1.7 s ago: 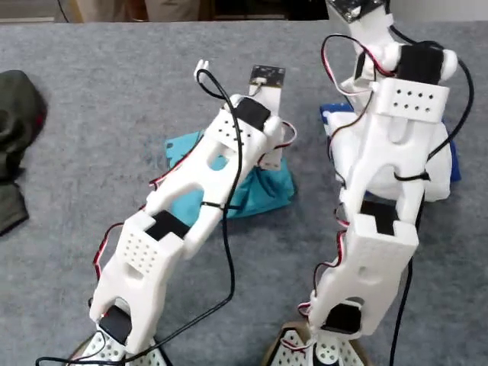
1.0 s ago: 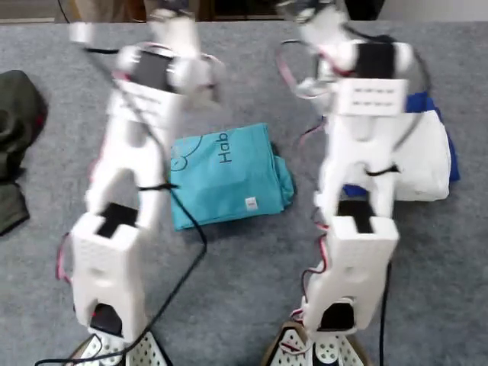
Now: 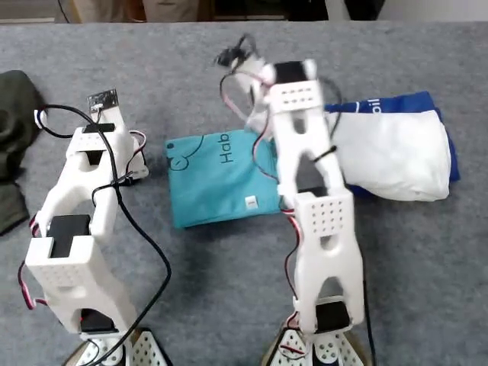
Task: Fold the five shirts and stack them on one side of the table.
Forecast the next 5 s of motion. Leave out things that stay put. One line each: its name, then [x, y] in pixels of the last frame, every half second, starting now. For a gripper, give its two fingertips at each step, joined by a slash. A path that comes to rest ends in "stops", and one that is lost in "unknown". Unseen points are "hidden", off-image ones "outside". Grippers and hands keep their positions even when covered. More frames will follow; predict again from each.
teal shirt: [226, 177] [226, 177] [226, 177] [226, 177] [233, 169] [254, 150] [346, 120] [385, 121] [387, 133] [387, 138] [387, 138]
left gripper: [127, 181]/[114, 184] [128, 181]/[115, 183] [128, 180]/[116, 182] [128, 180]/[116, 182] [128, 180]/[116, 182] [128, 180]/[116, 182] [128, 180]/[116, 182] [128, 180]/[116, 182] [128, 182]/[114, 184] [58, 187]/[46, 196] [30, 183]/[22, 193]
right gripper: [274, 143]/[288, 135] [286, 161]/[301, 155] [279, 185]/[301, 181] [262, 189]/[282, 190] [270, 177]/[277, 178] [298, 154]/[304, 155] [388, 123]/[394, 124] [428, 128]/[434, 130] [430, 137]/[446, 141] [401, 139]/[426, 143] [366, 141]/[392, 145]

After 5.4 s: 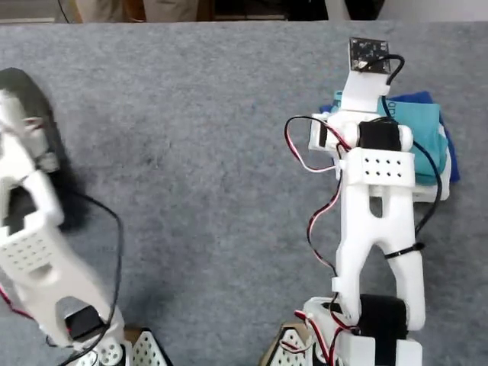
dark olive shirt: [29, 156] [82, 189] [125, 216] [127, 218] [146, 203] [195, 183] [226, 186] [228, 188] [215, 192] [178, 201] [136, 220]
left gripper: [55, 177]/[50, 181] [107, 197]/[105, 202] [137, 219]/[131, 227] [73, 244]/[47, 262] [61, 251]/[25, 276] [94, 242]/[53, 269] [136, 233]/[99, 252] [176, 233]/[161, 239] [156, 227]/[152, 230] [69, 238]/[66, 242] outside
right gripper: [345, 145]/[371, 149] [319, 149]/[345, 149] [278, 159]/[302, 154] [173, 190]/[190, 179] [168, 174]/[176, 167] [245, 156]/[250, 154] [287, 170]/[293, 170] [289, 176]/[295, 176] [286, 183]/[292, 183] [277, 170]/[296, 168] [221, 167]/[245, 159]

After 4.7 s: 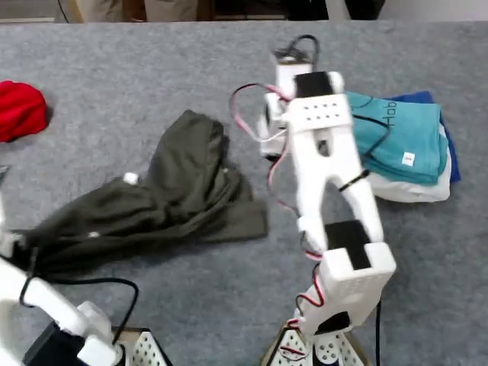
dark olive shirt: [159, 206] [120, 229] [119, 225] [118, 220] [117, 219] [109, 220] [91, 223] [96, 221] [107, 219] [133, 244] [136, 247]
left gripper: [26, 248]/[24, 252] outside outside [67, 227]/[55, 241] [81, 230]/[56, 242] [88, 226]/[51, 239] [71, 210]/[35, 227] [67, 207]/[32, 225] [68, 207]/[33, 225] [72, 205]/[38, 225] [94, 203]/[58, 224]
right gripper: [273, 160]/[300, 156] [186, 172]/[207, 160] [166, 153]/[181, 145] [147, 134]/[155, 130] [153, 124]/[163, 120] [159, 144]/[172, 137] [137, 199]/[148, 189] [152, 212]/[161, 204] [175, 214]/[183, 210] [256, 236]/[271, 227] [284, 241]/[305, 227]

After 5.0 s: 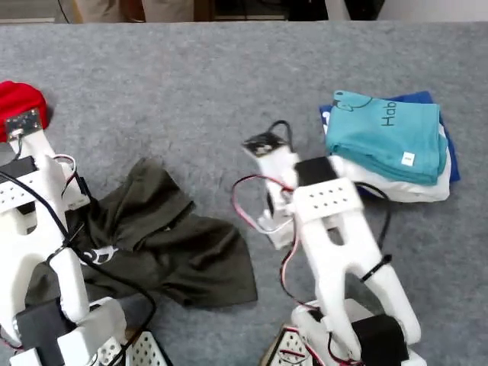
dark olive shirt: [136, 247] [133, 246] [132, 246] [131, 246] [131, 246] [131, 246] [131, 246] [131, 246] [131, 235] [135, 227] [141, 225]
left gripper: [94, 203]/[58, 224] [70, 197]/[42, 220] [60, 206]/[33, 227] [55, 212]/[30, 232] [55, 212]/[30, 232] [55, 212]/[30, 232] [55, 212]/[30, 232] [55, 212]/[30, 232] [28, 208]/[12, 232] [24, 194]/[9, 223] [55, 191]/[45, 206]
right gripper: [284, 241]/[305, 227] [216, 201]/[237, 189] [182, 188]/[203, 176] [167, 184]/[187, 172] [169, 194]/[186, 183] [170, 195]/[183, 187] [171, 197]/[181, 191] [172, 198]/[178, 194] [177, 138]/[183, 136] [203, 110]/[209, 108] [219, 120]/[226, 119]

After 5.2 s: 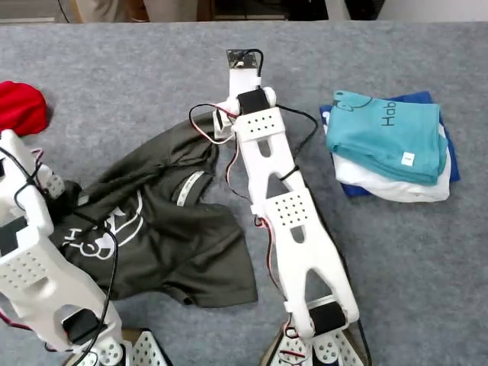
dark olive shirt: [143, 225] [136, 236] [135, 233] [134, 231] [134, 231] [134, 231] [134, 231] [134, 231] [133, 230] [132, 229] [124, 220]
left gripper: [70, 194]/[66, 198] [37, 235]/[33, 239] [30, 194]/[17, 212] [46, 169]/[24, 193] [63, 190]/[34, 206] [55, 194]/[39, 205] [53, 192]/[44, 198] [49, 186]/[41, 194] [45, 188]/[40, 193] [38, 183]/[34, 186] outside

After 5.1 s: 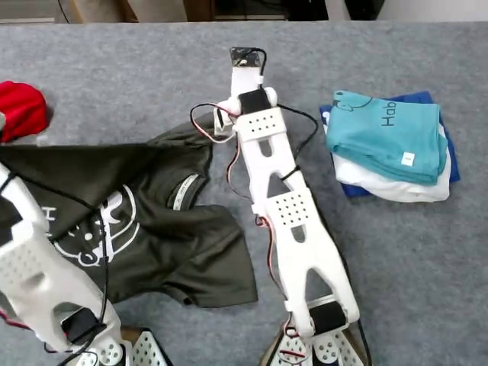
dark olive shirt: [120, 216] [172, 132] [229, 160] [232, 213] [167, 175] [163, 151] [172, 168] [180, 185] [186, 198] [181, 201] [181, 201]
left gripper: outside outside outside outside outside [12, 90]/[7, 93] [33, 131]/[29, 134] [55, 171]/[50, 174] [76, 209]/[72, 212] [93, 241]/[88, 244] [98, 249]/[93, 252]
right gripper: [223, 123]/[229, 122] outside [416, 9]/[436, 3] [419, 72]/[442, 63] outside outside outside outside [282, 169]/[288, 167] [286, 223]/[292, 220] [287, 242]/[293, 240]

